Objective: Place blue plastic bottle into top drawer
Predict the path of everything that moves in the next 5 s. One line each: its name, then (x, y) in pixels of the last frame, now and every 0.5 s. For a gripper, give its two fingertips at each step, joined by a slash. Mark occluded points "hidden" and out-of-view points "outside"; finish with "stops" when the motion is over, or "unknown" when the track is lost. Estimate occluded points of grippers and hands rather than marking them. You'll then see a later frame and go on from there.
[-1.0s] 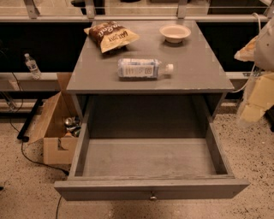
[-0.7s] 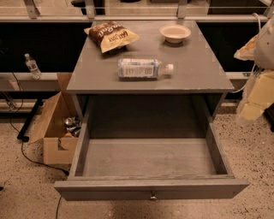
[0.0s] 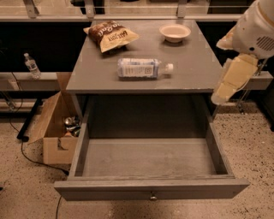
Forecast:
clear plastic bottle with blue label: (144, 68) (144, 68) (144, 68) (144, 68) (144, 68) (143, 69) (141, 69) (149, 66) (155, 71) (160, 88) (160, 96)
robot gripper: (216, 102)/(217, 45) (193, 92)/(196, 40) (169, 83)/(174, 34) (151, 78)/(158, 32) (143, 80)/(151, 36) (141, 80)/(148, 44) (143, 77)/(146, 61) (151, 75)/(155, 60) (158, 82)/(162, 65) (163, 98)/(167, 79) (162, 106)/(167, 88)

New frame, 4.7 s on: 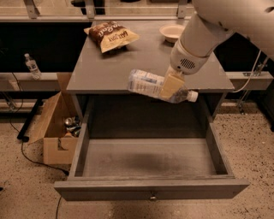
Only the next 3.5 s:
clear plastic bottle with blue label: (161, 88) (160, 101) (162, 116) (161, 129) (153, 132) (151, 132) (151, 134) (149, 137)
robot gripper: (163, 98)/(167, 79) (162, 110)/(166, 93) (161, 126)/(167, 110) (159, 137)/(165, 123) (152, 140)/(159, 128) (149, 139)/(156, 127) (150, 140)/(158, 122) (150, 141)/(161, 118)

